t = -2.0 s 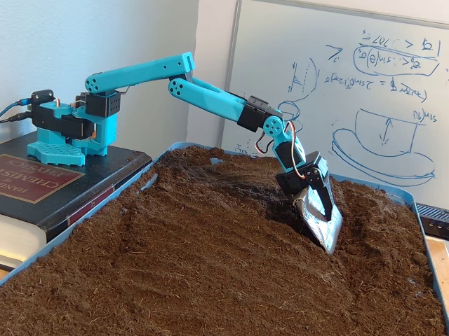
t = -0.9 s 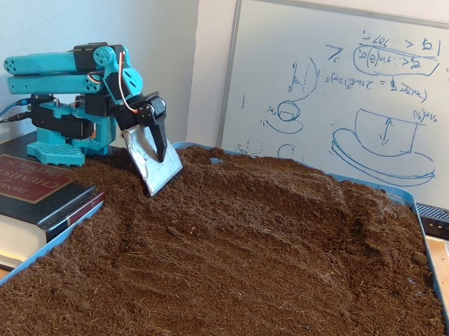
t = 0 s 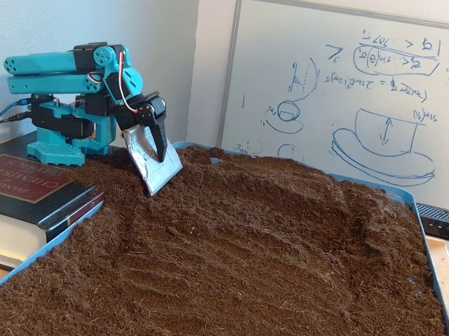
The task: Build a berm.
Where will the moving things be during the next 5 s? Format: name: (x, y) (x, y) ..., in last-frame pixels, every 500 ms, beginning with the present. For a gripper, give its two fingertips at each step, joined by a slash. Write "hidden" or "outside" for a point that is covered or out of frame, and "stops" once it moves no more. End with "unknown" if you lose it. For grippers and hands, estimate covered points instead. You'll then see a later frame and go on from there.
foil-covered scoop blade: (152, 158) (152, 158) (152, 160) (157, 164) (171, 173) (180, 177) (176, 164) (171, 150) (183, 161) (233, 161) (228, 116)
black robot gripper: (161, 162)/(154, 162) (161, 162)/(154, 162) (161, 164)/(154, 164) (165, 170)/(158, 169) (177, 182)/(170, 180) (185, 190)/(179, 185) (181, 175)/(174, 171) (176, 160)/(170, 157) (190, 170)/(183, 168) (242, 165)/(235, 165) (234, 118)/(227, 118)

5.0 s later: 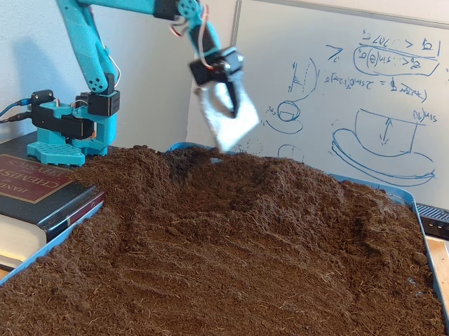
foil-covered scoop blade: (228, 116) (136, 140) (123, 184) (154, 197) (181, 186) (206, 170) (189, 154) (187, 174) (208, 184) (218, 143) (164, 179)
black robot gripper: (234, 118)/(227, 118) (142, 148)/(135, 146) (131, 189)/(124, 187) (166, 205)/(156, 202) (191, 196)/(183, 193) (215, 179)/(208, 177) (195, 164)/(188, 161) (195, 183)/(187, 181) (218, 192)/(209, 190) (224, 150)/(217, 148) (170, 186)/(164, 182)

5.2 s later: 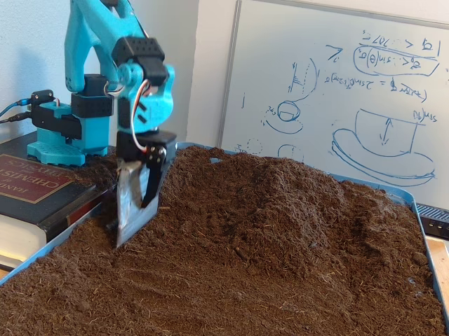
foil-covered scoop blade: (136, 201) (170, 206) (203, 212) (222, 184) (190, 161) (199, 180) (215, 189) (244, 154) (233, 159) (210, 175) (226, 185)
black robot gripper: (143, 207)/(137, 203) (180, 214)/(172, 211) (217, 220)/(207, 218) (231, 191)/(224, 190) (196, 168)/(189, 165) (208, 188)/(200, 185) (224, 197)/(216, 195) (253, 159)/(246, 160) (241, 164)/(234, 163) (218, 181)/(211, 179) (236, 194)/(228, 192)

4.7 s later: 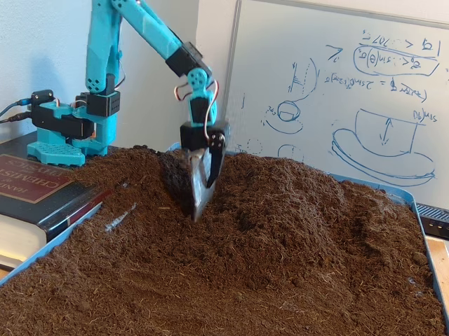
foil-covered scoop blade: (201, 182) (243, 187) (247, 171) (304, 107) (334, 213) (319, 225) (287, 212) (304, 233) (322, 256) (293, 247) (269, 237)
black robot gripper: (208, 188)/(201, 186) (255, 198)/(246, 197) (255, 176)/(248, 176) (314, 112)/(307, 115) (345, 213)/(337, 215) (328, 229)/(321, 230) (296, 220)/(289, 220) (314, 239)/(307, 239) (333, 258)/(326, 259) (303, 252)/(295, 252) (278, 243)/(271, 242)

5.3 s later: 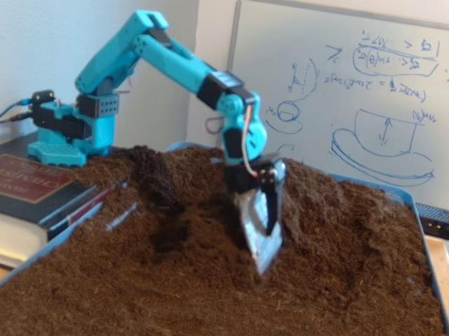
foil-covered scoop blade: (259, 228) (329, 215) (323, 234) (291, 222) (282, 195) (321, 192) (335, 217) (311, 204) (279, 199) (272, 196) (314, 215)
black robot gripper: (269, 236)/(261, 234) (338, 217)/(331, 218) (331, 237)/(324, 238) (299, 228)/(292, 227) (291, 200)/(284, 200) (331, 193)/(324, 195) (345, 215)/(338, 218) (320, 204)/(313, 206) (288, 200)/(281, 202) (280, 198)/(273, 199) (323, 219)/(316, 220)

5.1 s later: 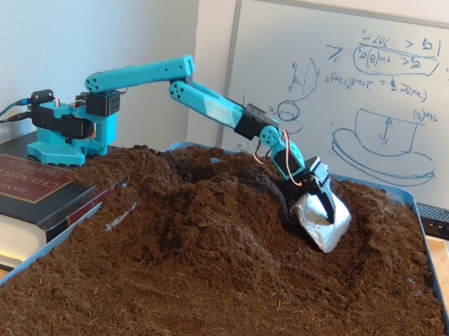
foil-covered scoop blade: (323, 219) (300, 209) (278, 200) (287, 198) (317, 202) (322, 204) (309, 204) (294, 194) (303, 173) (310, 166) (309, 198)
black robot gripper: (332, 223)/(325, 224) (309, 213)/(302, 214) (286, 203)/(279, 204) (295, 200)/(288, 201) (325, 201)/(318, 203) (330, 205)/(323, 206) (317, 207)/(310, 208) (302, 197)/(295, 197) (311, 173)/(304, 175) (318, 166)/(311, 168) (317, 200)/(310, 201)

